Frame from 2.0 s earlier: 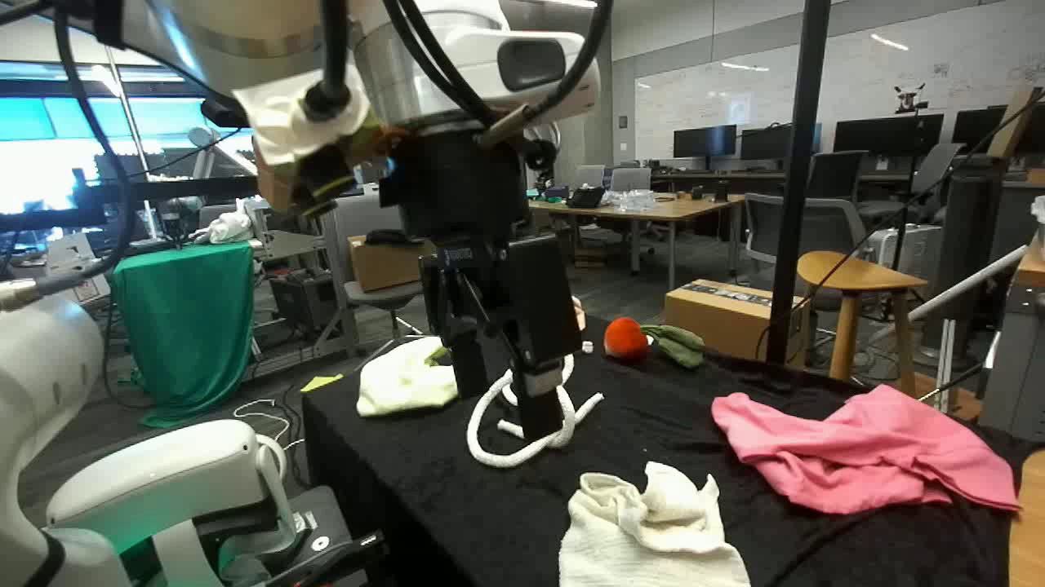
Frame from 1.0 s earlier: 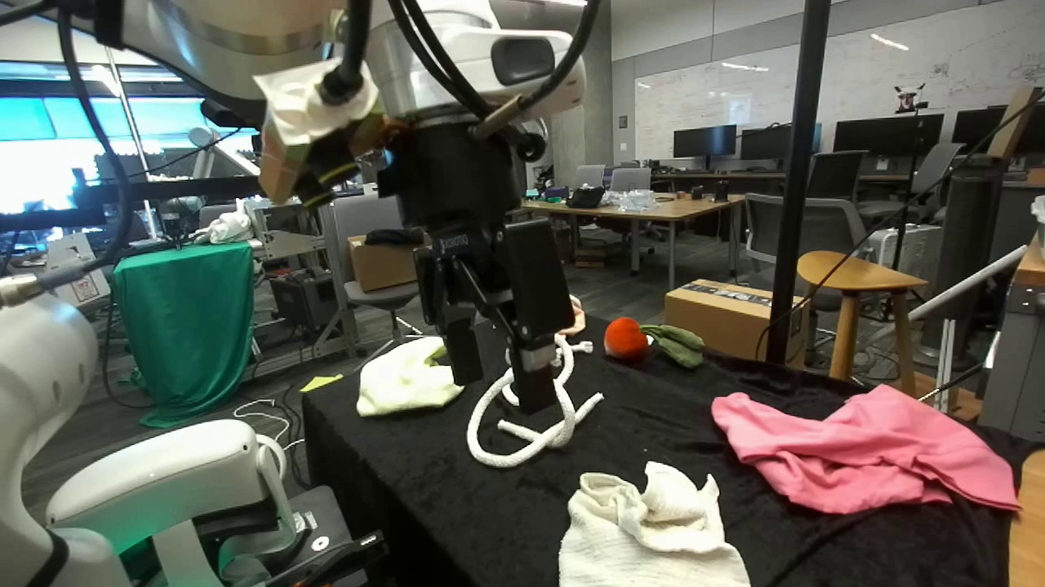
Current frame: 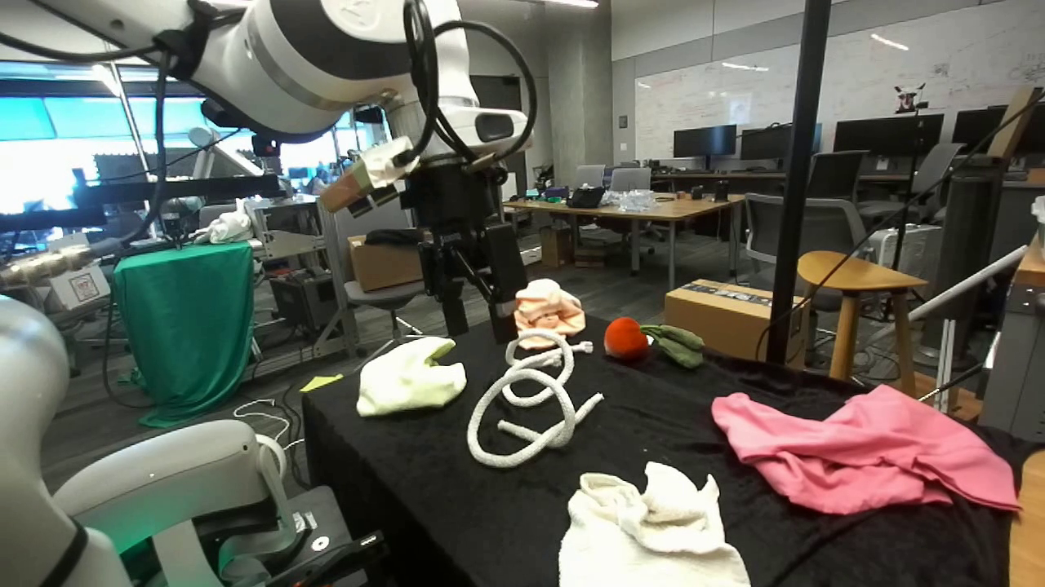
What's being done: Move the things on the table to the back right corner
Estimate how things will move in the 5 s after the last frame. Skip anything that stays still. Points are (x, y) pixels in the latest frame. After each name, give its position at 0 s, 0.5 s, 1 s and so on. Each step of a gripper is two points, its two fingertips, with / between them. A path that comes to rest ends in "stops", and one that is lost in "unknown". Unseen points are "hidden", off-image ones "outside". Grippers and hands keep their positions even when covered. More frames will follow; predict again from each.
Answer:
thick white rope: (527, 422) (527, 422) (527, 422) (527, 422) (527, 422) (527, 422) (527, 422) (527, 422) (526, 424) (529, 423) (551, 407)
gripper: (505, 340)/(459, 334) (486, 336)/(464, 321) (476, 345)/(473, 325) (467, 361)/(479, 336) (460, 364)/(486, 337) (465, 374)/(499, 348) (479, 382)/(514, 355) (495, 386)/(514, 369) (506, 387)/(510, 384) (512, 387)/(516, 383) (531, 368)/(534, 365)

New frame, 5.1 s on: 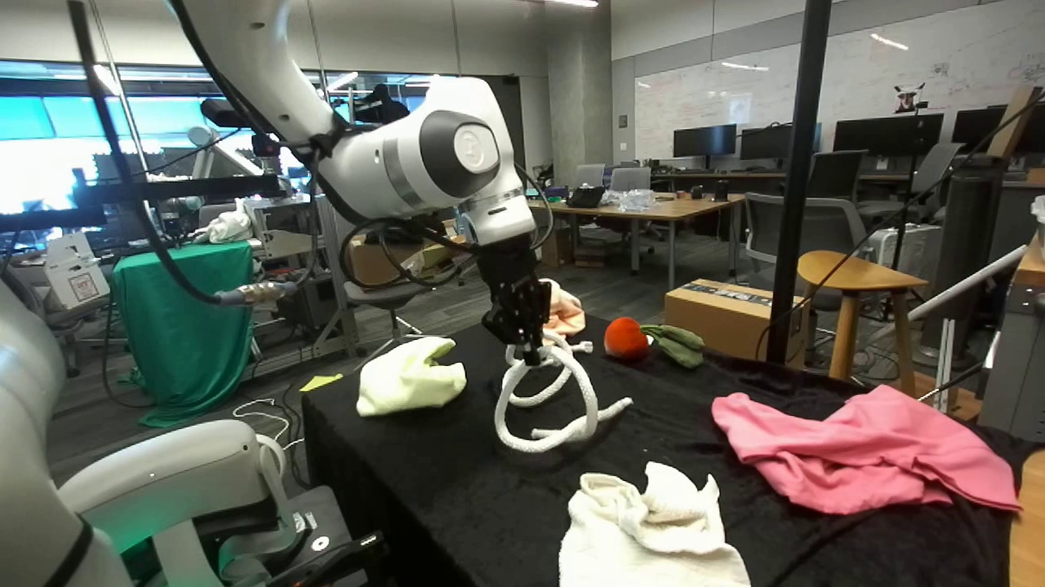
thick white rope: (554, 404) (611, 389) (669, 373) (731, 324) (778, 276) (814, 261) (849, 252) (857, 280) (859, 469) (859, 496) (859, 496)
gripper: (533, 363)/(537, 359) (569, 325)/(573, 321) (630, 306)/(635, 301) (687, 255)/(692, 250) (729, 191)/(731, 187) (769, 182)/(769, 180) (814, 162)/(814, 160) (835, 152)/(833, 148) (843, 172)/(826, 162) (764, 250)/(739, 235) (594, 356)/(581, 336)

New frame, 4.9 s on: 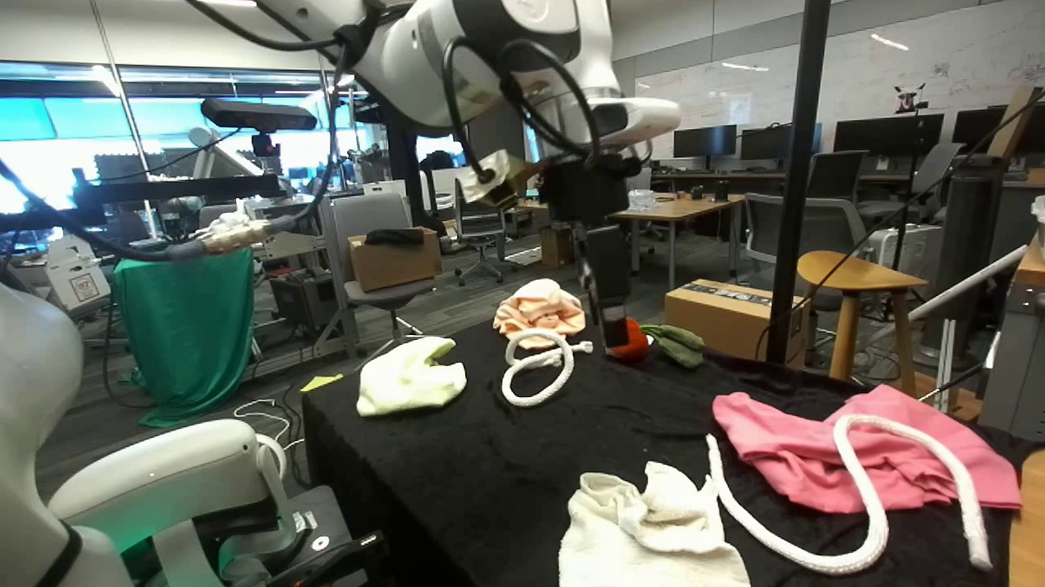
white towel: (648, 536) (648, 536) (648, 536) (648, 536) (648, 536) (648, 536) (648, 536) (647, 539) (644, 538) (649, 531) (660, 512)
gripper: (615, 345)/(601, 324) (520, 417)/(510, 391) (535, 471)/(519, 431) (588, 513)/(557, 459) (617, 555)/(568, 493) (647, 571)/(581, 509) (664, 558)/(588, 503) (661, 560)/(594, 515) (638, 550)/(617, 537) (638, 535)/(629, 530) (648, 471)/(640, 469)

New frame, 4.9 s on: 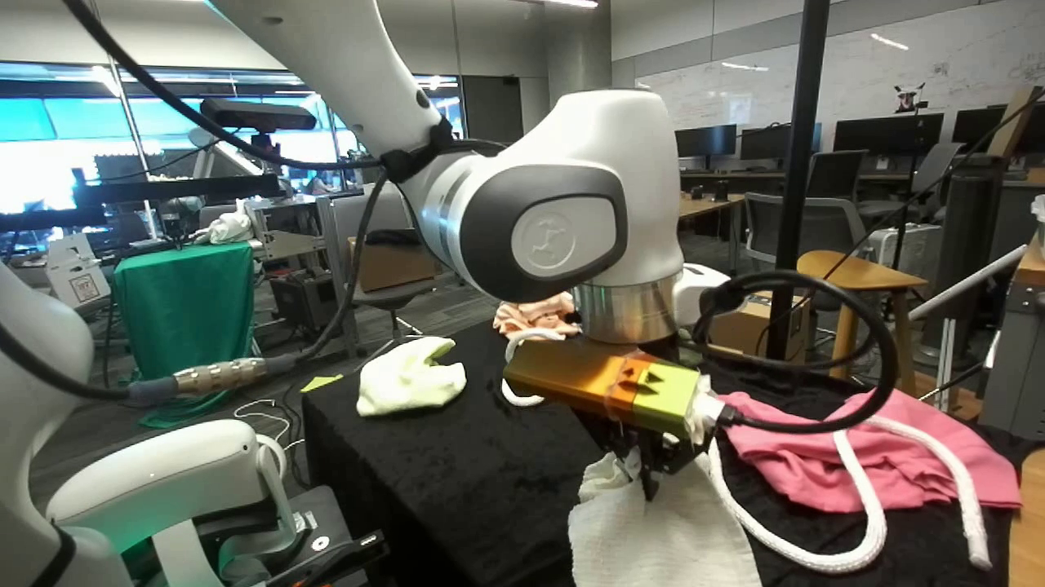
white towel: (660, 522) (663, 485) (687, 403) (739, 345) (781, 335) (807, 363) (803, 458) stops
gripper: (646, 491)/(638, 488) (653, 417)/(645, 415) (690, 327)/(681, 326) (737, 264)/(729, 263) (788, 248)/(778, 248) (822, 262)/(798, 259) (855, 293)/(783, 283) (714, 365)/(656, 345) (520, 396)/(493, 379) (438, 388)/(415, 378) (414, 370)/(388, 362)

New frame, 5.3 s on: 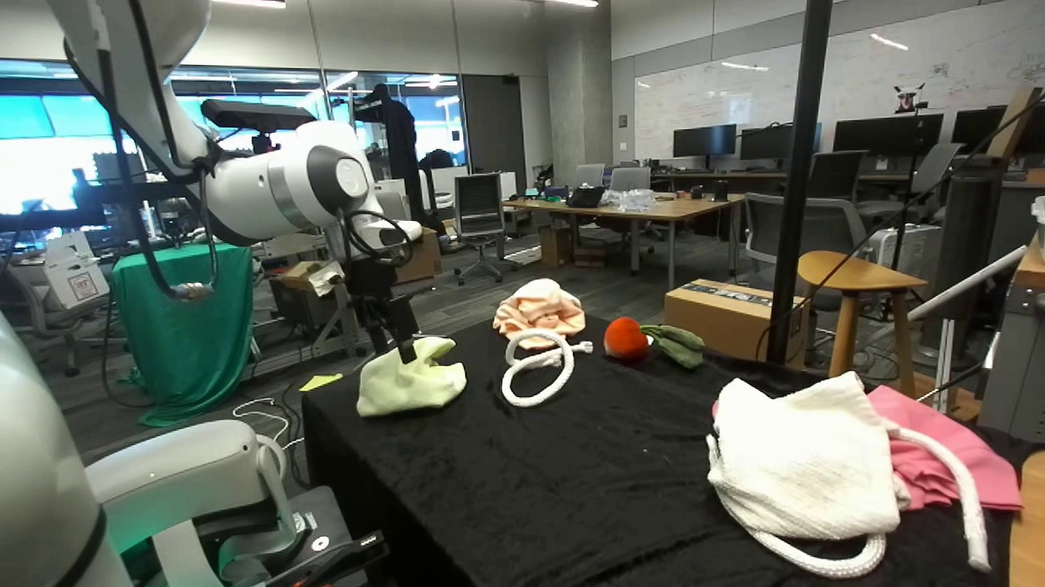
light green cloth: (408, 378) (408, 378) (408, 379) (408, 380) (407, 380) (407, 379) (412, 367) (446, 346) (499, 323) (564, 292) (633, 269)
thin white rope: (540, 365) (540, 365) (540, 365) (540, 365) (540, 365) (540, 365) (540, 365) (543, 366) (546, 367) (569, 362) (597, 358)
gripper: (408, 359)/(383, 350) (406, 357)/(380, 344) (401, 369)/(375, 355) (398, 377)/(383, 368) (392, 377)/(390, 375) (392, 374)/(390, 372) (399, 355)/(396, 354) (438, 321)/(436, 320) (499, 286)/(497, 285) (581, 250)/(578, 249) (659, 231)/(656, 230)

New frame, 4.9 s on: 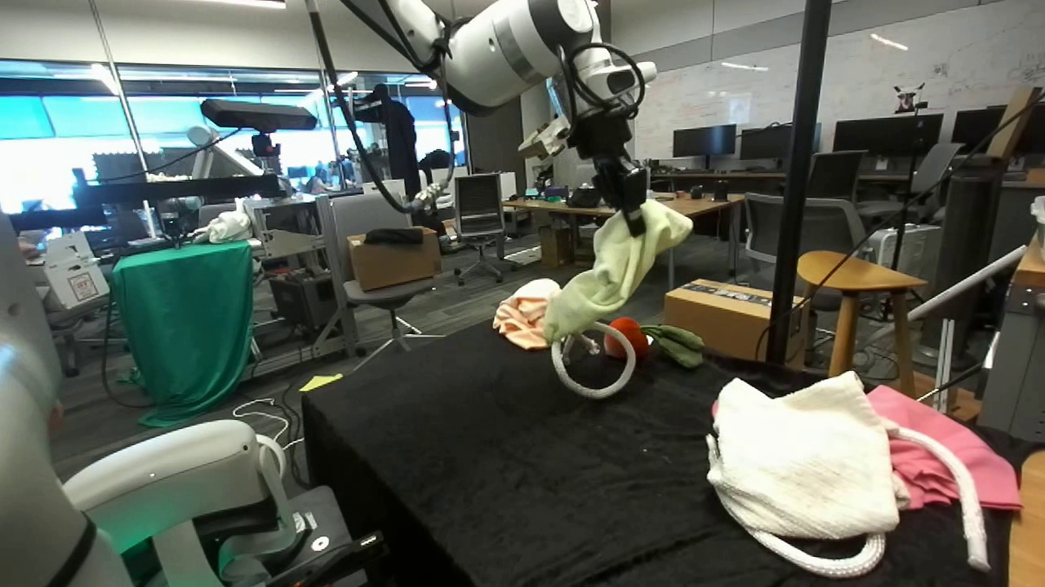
light green cloth: (616, 267) (681, 276) (728, 313) (764, 325) (797, 333) (810, 348) (811, 367) (812, 387) stops
thin white rope: (591, 357) (612, 360) (633, 373) (640, 381) stops
gripper: (639, 233)/(636, 232) (700, 242)/(698, 242) (732, 271)/(730, 270) (775, 292)/(773, 291) (826, 300)/(825, 298) (831, 320)/(829, 315) (775, 339)/(768, 327) (661, 348)/(647, 342) (573, 359)/(554, 355) (572, 349)/(538, 352) (605, 326)/(557, 336)

